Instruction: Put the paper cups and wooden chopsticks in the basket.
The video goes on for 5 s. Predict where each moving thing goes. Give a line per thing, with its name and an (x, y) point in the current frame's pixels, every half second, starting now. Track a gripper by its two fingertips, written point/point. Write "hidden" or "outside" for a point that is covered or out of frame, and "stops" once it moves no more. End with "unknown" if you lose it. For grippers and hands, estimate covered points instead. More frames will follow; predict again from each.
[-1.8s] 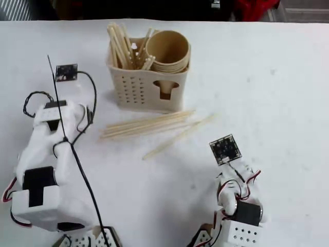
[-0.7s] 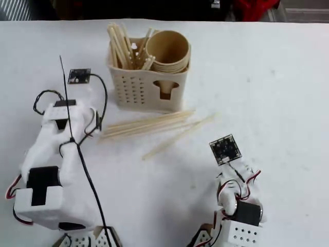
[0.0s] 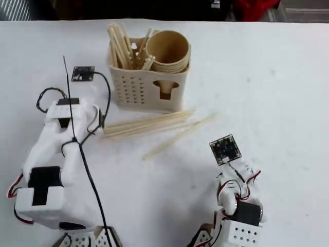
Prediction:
left gripper: (96, 121)/(89, 120) (92, 107)/(85, 107) (103, 99)/(96, 99) (111, 95)/(105, 94) (109, 104)/(103, 102) (110, 117)/(104, 115) (100, 115)/(93, 114) (89, 111)/(82, 111) (86, 110)/(80, 111) (86, 98)/(79, 98) (86, 98)/(79, 98)

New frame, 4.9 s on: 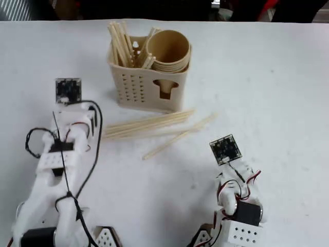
beige plastic basket: (149, 76) (149, 76) (149, 76) (158, 78) (158, 78) (158, 78) (158, 78) (158, 78) (167, 84) stops
stack of brown paper cups: (168, 52) (168, 52) (168, 52) (177, 52) (177, 52) (177, 52) (177, 52) (177, 52) (185, 50) stops
wooden chopstick: (143, 129) (143, 129) (144, 132) (144, 136) (145, 138) (145, 140) (145, 142) stops
wooden chopstick: (147, 125) (147, 125) (147, 128) (147, 133) (147, 134) (147, 135) (147, 136) stops
left gripper: (83, 95)/(77, 95) (95, 110)/(89, 110) (109, 126)/(103, 125) (114, 140)/(107, 138) (105, 126)/(98, 124) (96, 112)/(89, 111) (88, 94)/(82, 94) (88, 100)/(82, 100) (87, 99)/(81, 99) (87, 99)/(81, 99) (95, 96)/(88, 96)
right gripper: (216, 171)/(223, 168) (216, 171)/(223, 168) (216, 171)/(223, 168) (216, 171)/(223, 168) (216, 168)/(222, 165) (216, 165)/(222, 162) (212, 153)/(218, 149) (189, 107)/(196, 106) (195, 108)/(202, 109) (197, 126)/(204, 128) (199, 126)/(205, 127)

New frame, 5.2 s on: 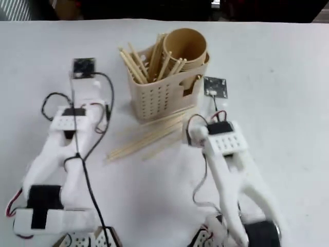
beige plastic basket: (167, 85) (174, 86) (185, 89) (183, 89) (183, 89) (183, 89) (183, 89) (185, 90) (183, 89) (180, 87) (177, 85)
stack of brown paper cups: (184, 51) (192, 52) (204, 52) (202, 52) (202, 51) (202, 51) (202, 51) (204, 51) (203, 51) (200, 52) (197, 52)
wooden chopstick: (145, 143) (147, 144) (150, 146) stops
wooden chopstick: (147, 139) (148, 140) (151, 143) stops
wooden chopstick: (154, 121) (156, 126) (158, 133) stops
left gripper: (98, 95)/(91, 95) (119, 119)/(113, 118) (122, 133)/(116, 130) (95, 114)/(88, 113) (80, 101)/(73, 102) (78, 103)/(71, 104) stops
right gripper: (199, 126)/(206, 126) (214, 134)/(221, 133) (216, 147)/(223, 145) (211, 154)/(217, 150) (204, 117)/(210, 112) (225, 46)/(234, 44) (216, 43)/(233, 41) (214, 48)/(231, 45) (215, 50)/(226, 51) (212, 52)/(222, 54) (208, 54)/(217, 56)

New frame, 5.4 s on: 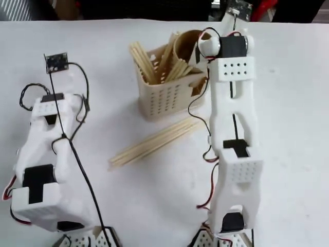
wooden chopstick: (179, 137) (179, 137) (179, 137) (179, 137) (179, 137) (178, 136) (176, 136) (175, 140) (174, 144) (173, 147) (167, 129)
wooden chopstick: (161, 144) (161, 144) (161, 144) (161, 144) (161, 144) (159, 144) (156, 145) (155, 144) (154, 143) stops
wooden chopstick: (158, 135) (158, 135) (158, 135) (158, 135) (158, 134) (157, 132) (157, 129) stops
right gripper: (206, 56)/(213, 58) (193, 46)/(213, 43) (156, 138)/(160, 127) (152, 162)/(150, 147) (155, 159)/(152, 142) (153, 153)/(151, 135) (152, 153)/(151, 136) (154, 153)/(152, 140) (153, 151)/(152, 141) (153, 150)/(153, 143) (154, 132)/(155, 127)

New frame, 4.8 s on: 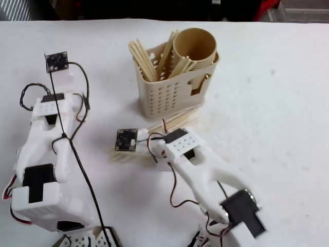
wooden chopstick: (172, 149) (158, 98) (149, 55) (156, 45) (161, 40) (159, 55) (156, 69) stops
wooden chopstick: (153, 141) (153, 141) (153, 141) (153, 141) (153, 141) (153, 141) (153, 141) (153, 141) (153, 141) (153, 145) (153, 151)
wooden chopstick: (151, 143) (151, 143) (151, 143) (151, 143) (151, 143) (151, 143) (151, 143) (151, 143) (151, 143) (151, 146) (152, 152)
right gripper: (153, 149)/(153, 144) (156, 107)/(159, 103) (159, 69)/(164, 66) (159, 46)/(165, 44) (160, 30)/(167, 28) (164, 38)/(176, 35) (167, 47)/(185, 42) (154, 100)/(162, 90) (141, 153)/(140, 138) (143, 156)/(141, 146) (143, 155)/(143, 151)

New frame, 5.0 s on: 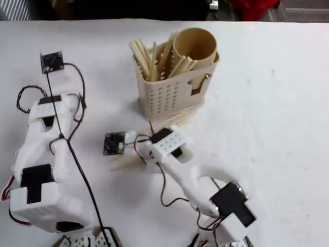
beige plastic basket: (175, 81) (175, 81) (175, 81) (175, 81) (175, 81) (175, 81) (175, 81) (175, 81) (175, 81) (177, 83) (181, 86)
wooden chopstick: (155, 68) (155, 68) (155, 68) hidden hidden hidden hidden (151, 68) (151, 68) (155, 70) (160, 74)
wooden chopstick: (153, 151) (154, 151) (156, 134) (155, 77) (156, 40) (158, 36) (158, 43) (161, 58) (162, 68) (165, 70) (170, 73)
wooden chopstick: (152, 152) (154, 153) (160, 138) (161, 86) (160, 51) (161, 48) (161, 56) (163, 64) (165, 68) (167, 71) (172, 74)
left gripper: (75, 100)/(68, 101) (75, 100)/(68, 101) (75, 100)/(68, 101) (75, 100)/(68, 101) (75, 100)/(68, 101) (75, 100)/(68, 101) (75, 100)/(68, 101) (75, 100)/(68, 101) (90, 104)/(84, 102) (123, 109)/(118, 105) (147, 113)/(143, 109)
right gripper: (143, 155)/(143, 151) (142, 153)/(143, 148) (145, 135)/(148, 129) (150, 77)/(155, 73) (152, 36)/(158, 33) (153, 30)/(160, 27) (154, 40)/(161, 39) (158, 52)/(170, 49) (186, 100)/(197, 96) (213, 155)/(220, 150) (216, 171)/(223, 167)

